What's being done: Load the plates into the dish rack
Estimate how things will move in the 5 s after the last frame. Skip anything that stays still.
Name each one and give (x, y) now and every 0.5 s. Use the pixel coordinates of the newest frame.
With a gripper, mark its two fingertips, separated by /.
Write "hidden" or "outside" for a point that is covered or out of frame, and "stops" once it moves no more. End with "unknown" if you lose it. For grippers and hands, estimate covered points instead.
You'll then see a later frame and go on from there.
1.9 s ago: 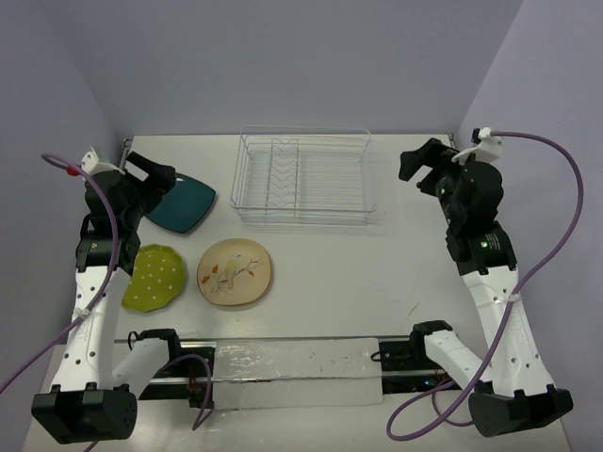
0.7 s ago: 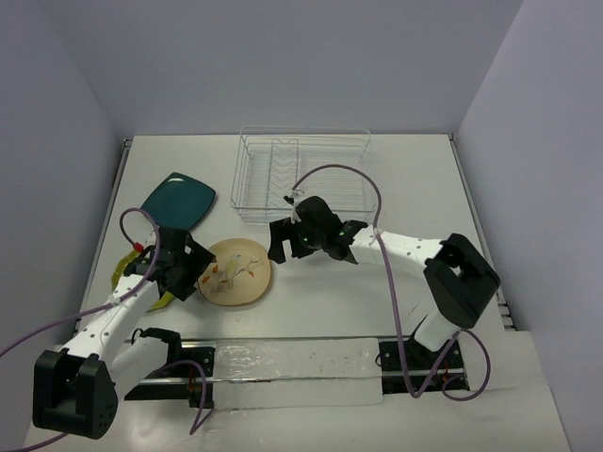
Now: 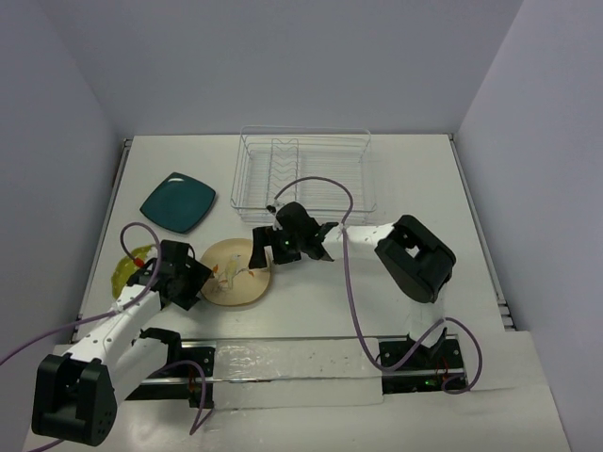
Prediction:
beige plate with bird pattern: (235, 272) (234, 271) (234, 269) (251, 218) (277, 126) (279, 128) (278, 127) (280, 133) (279, 137) (282, 136) (284, 132)
robot's left gripper: (197, 297)/(211, 276) (203, 291)/(210, 282) (204, 291)/(209, 284) (186, 254)/(202, 228) (182, 227)/(202, 201) (169, 223)/(188, 197) (169, 225)/(189, 200) (171, 225)/(191, 201) stops
robot's right gripper: (250, 266)/(274, 262) (244, 263)/(263, 262) (260, 259)/(260, 259) (277, 221)/(277, 221) (302, 102)/(302, 102) (287, 110)/(287, 110) (284, 106)/(284, 106) (285, 118)/(285, 118) (286, 123)/(286, 122) (281, 121)/(290, 105) (276, 118)/(294, 95)

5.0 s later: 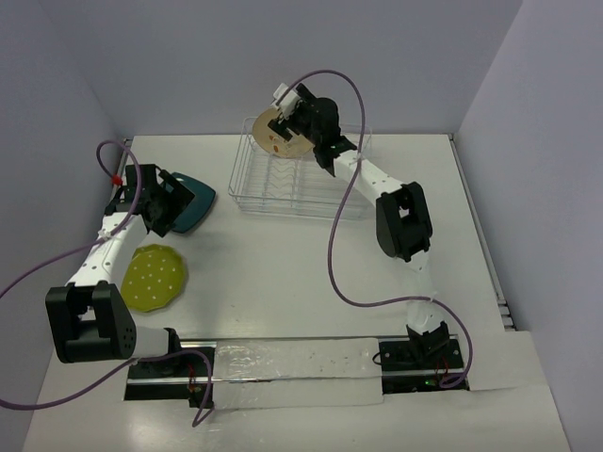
green polka-dot plate: (153, 278) (153, 278) (153, 278) (153, 278) (153, 278) (161, 286) (180, 282) (191, 278) (202, 273) (221, 261) (255, 203)
robot's left gripper: (175, 223)/(194, 199) (167, 217)/(190, 196) (153, 245)/(170, 216) (169, 273)/(190, 248) (173, 277)/(187, 262) (181, 269)/(181, 269) (209, 256)/(209, 256) (219, 249)/(219, 249) (222, 245)/(222, 245) (215, 241)/(237, 216) (151, 202)/(167, 171)
robot's right gripper: (276, 119)/(294, 95) (278, 92)/(305, 67) (274, 194)/(296, 179) (269, 227)/(293, 216) (284, 238)/(309, 229) (285, 247)/(309, 240) (259, 258)/(280, 246) (216, 281)/(234, 265) (211, 274)/(221, 268) (229, 265)/(234, 262) (281, 196)/(288, 191)

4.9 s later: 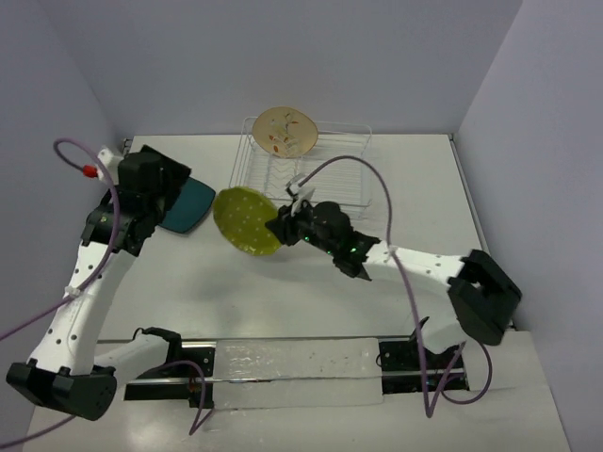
green polka-dot plate: (247, 220) (287, 136) (280, 125) (280, 136) (278, 146) stops
robot's left gripper: (166, 198)/(184, 168) (151, 229)/(164, 200) (156, 235)/(169, 207) (159, 240)/(172, 212) (162, 239)/(176, 212) (165, 233)/(181, 207) (170, 232)/(188, 207) (177, 225)/(198, 203) (177, 245)/(189, 218) (177, 232)/(182, 209) (184, 225)/(185, 212)
robot's right gripper: (266, 222)/(271, 218) (306, 137)/(312, 130) (292, 120)/(295, 113) (291, 135)/(294, 129) (288, 143)/(290, 137) (287, 139)/(289, 133) (284, 129)/(294, 114) (276, 136)/(291, 111) (289, 138)/(314, 113) (310, 156)/(339, 137) (323, 161)/(354, 144)

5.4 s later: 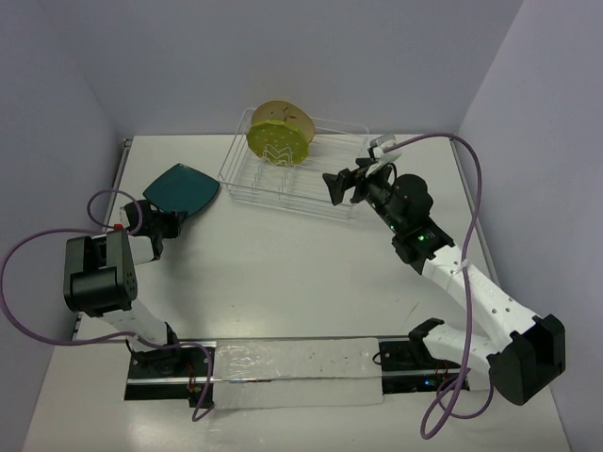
teal square plate: (182, 191) (195, 209) (194, 234) (193, 235) (195, 236) (209, 239) (222, 201) (258, 145) (279, 134) (276, 138) (268, 144)
robot's left gripper: (185, 214)/(185, 214) (199, 229)/(199, 229) (198, 254)/(198, 254) (199, 257)/(199, 257) (201, 257)/(201, 257) (199, 271)/(202, 246) (176, 255)/(183, 224) (178, 242)/(189, 212) (169, 239)/(180, 209) (172, 237)/(184, 209) (168, 234)/(180, 206)
robot's right gripper: (324, 174)/(354, 160) (259, 230)/(283, 225) (228, 238)/(250, 248) (210, 241)/(231, 254) (207, 245)/(215, 252) (219, 246)/(223, 249) (240, 208)/(244, 207) (273, 139)/(276, 135) (293, 126)/(294, 122) (275, 131)/(276, 126) (267, 140)/(268, 136)

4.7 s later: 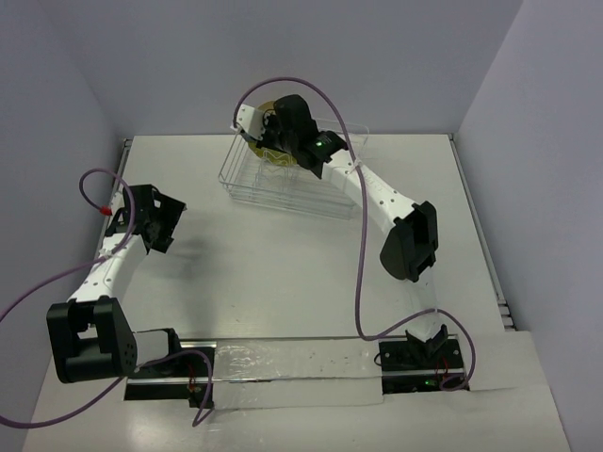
teal square plate: (273, 140) (267, 146) (267, 148) (274, 149) (278, 156) (273, 159) (273, 156) stops
robot's left gripper: (171, 237)/(183, 209) (168, 234)/(180, 206) (170, 234)/(183, 206) (172, 232)/(184, 204) (172, 231)/(184, 203) (173, 231)/(185, 204) (174, 231)/(186, 204) (175, 231)/(187, 204) (174, 228)/(187, 200) (163, 213)/(177, 186) (165, 219)/(182, 192)
robot's right gripper: (271, 132)/(272, 128) (266, 140)/(267, 136) (264, 137)/(266, 133) (275, 139)/(276, 135) (279, 149)/(280, 145) (274, 148)/(275, 145) (273, 145)/(275, 142) (271, 152)/(283, 129) (275, 120)/(300, 99) (370, 124)/(408, 124) (405, 211)/(433, 227)

